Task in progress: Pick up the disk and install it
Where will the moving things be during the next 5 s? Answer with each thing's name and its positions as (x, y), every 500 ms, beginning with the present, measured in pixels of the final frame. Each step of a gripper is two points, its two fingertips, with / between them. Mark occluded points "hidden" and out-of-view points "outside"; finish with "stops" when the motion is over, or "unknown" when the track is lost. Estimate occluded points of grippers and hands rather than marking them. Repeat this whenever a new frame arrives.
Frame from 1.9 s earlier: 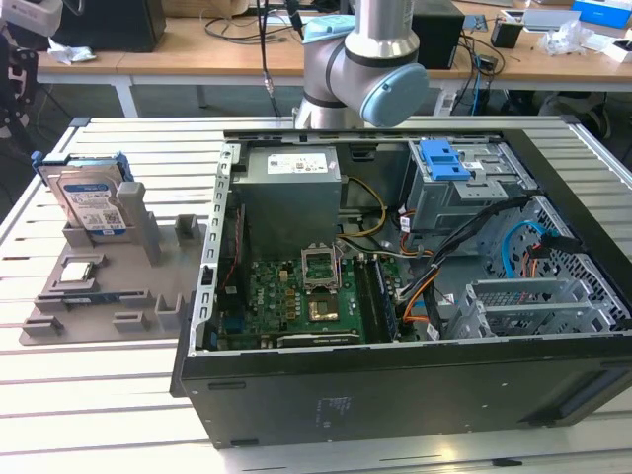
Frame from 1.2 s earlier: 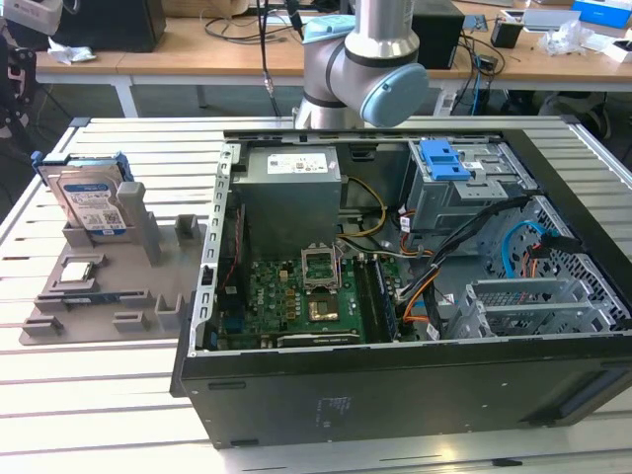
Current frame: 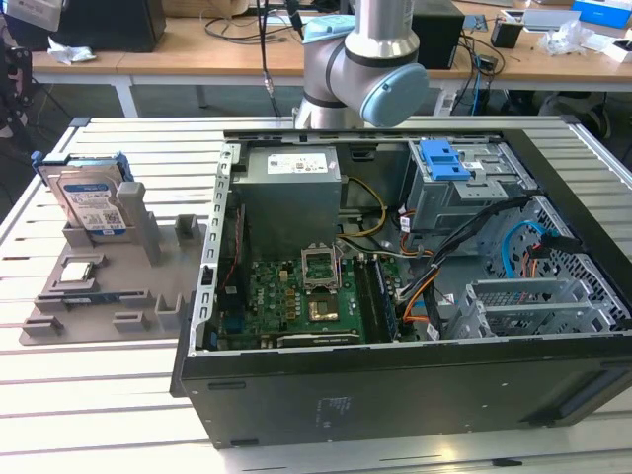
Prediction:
black two-finger gripper: (31, 153)/(29, 128) (29, 152)/(29, 128) (28, 152)/(29, 128) (27, 151)/(30, 128) (26, 151)/(31, 128) (24, 150)/(32, 128) (25, 149)/(34, 127) (27, 147)/(38, 125) (30, 145)/(41, 124) (33, 144)/(45, 123) (37, 143)/(50, 123)

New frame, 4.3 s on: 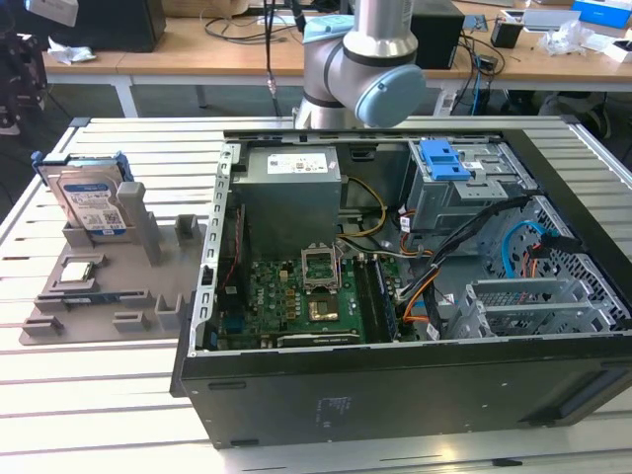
black two-finger gripper: (32, 144)/(43, 123) (36, 143)/(48, 123) (40, 142)/(53, 123) (43, 141)/(58, 123) (48, 142)/(63, 125) (52, 144)/(67, 127) (55, 146)/(71, 130) (56, 150)/(72, 134) (50, 159)/(67, 143) (50, 167)/(68, 152) (55, 174)/(72, 161)

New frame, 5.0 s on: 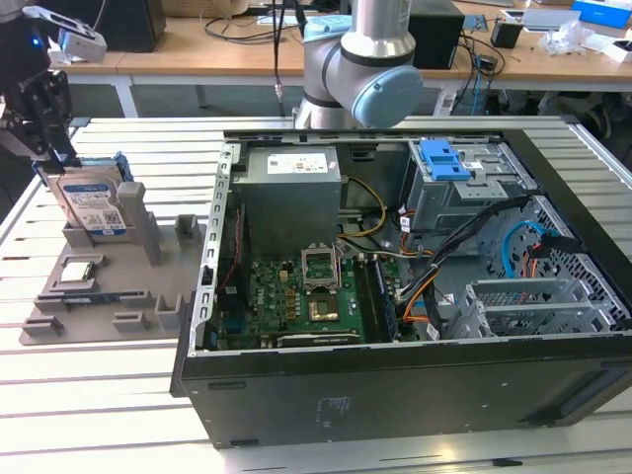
black two-finger gripper: (55, 174)/(72, 161) (58, 179)/(74, 165) (62, 184)/(77, 169) (65, 189)/(79, 173) (67, 193)/(81, 177) stops

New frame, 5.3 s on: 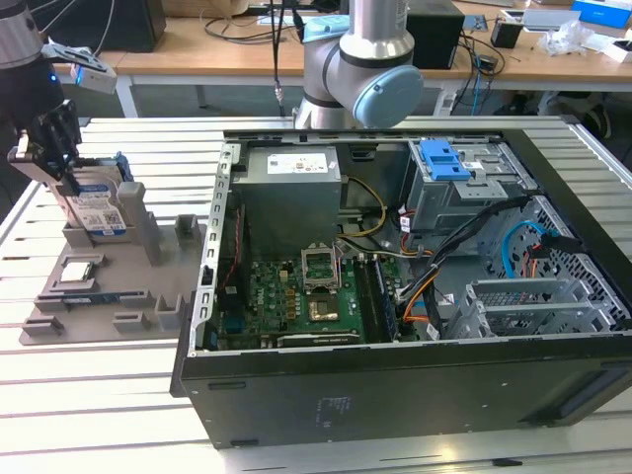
hard disk in blue caddy: (94, 199) (94, 199) (94, 199) (93, 198) (92, 196) (92, 195) (90, 191) (89, 187) (87, 185) (86, 181) (84, 175)
black two-finger gripper: (70, 195)/(81, 181) (70, 195)/(81, 181) (70, 194)/(81, 180) (69, 193)/(80, 178) (68, 191)/(79, 177) (67, 190)/(78, 175) (65, 186)/(76, 171) (62, 181)/(74, 167) (60, 179)/(72, 164) (58, 175)/(71, 160) (55, 169)/(68, 154)

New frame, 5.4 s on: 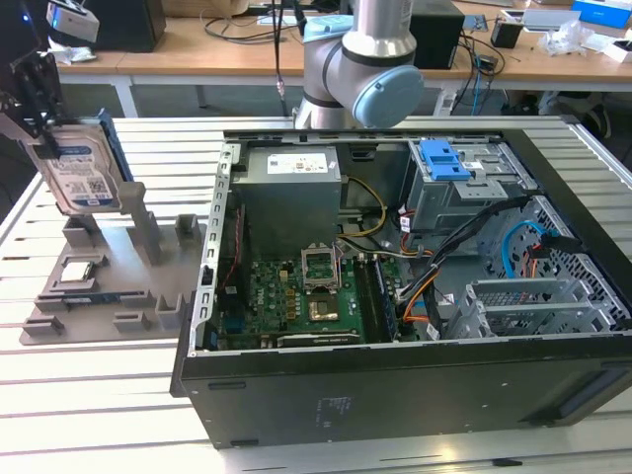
hard disk in blue caddy: (80, 166) (78, 161) (76, 156) (74, 151) (72, 146) (70, 143) (69, 140) (67, 135) (65, 131) (64, 128) (62, 123)
black two-finger gripper: (49, 159)/(62, 144) (46, 153)/(59, 139) (43, 147)/(56, 133) (39, 142)/(53, 128) (36, 136)/(51, 123) (34, 133)/(49, 119) (32, 129)/(47, 116) (30, 124)/(44, 111) (27, 120)/(42, 106) (25, 117)/(40, 103) (23, 113)/(38, 99)

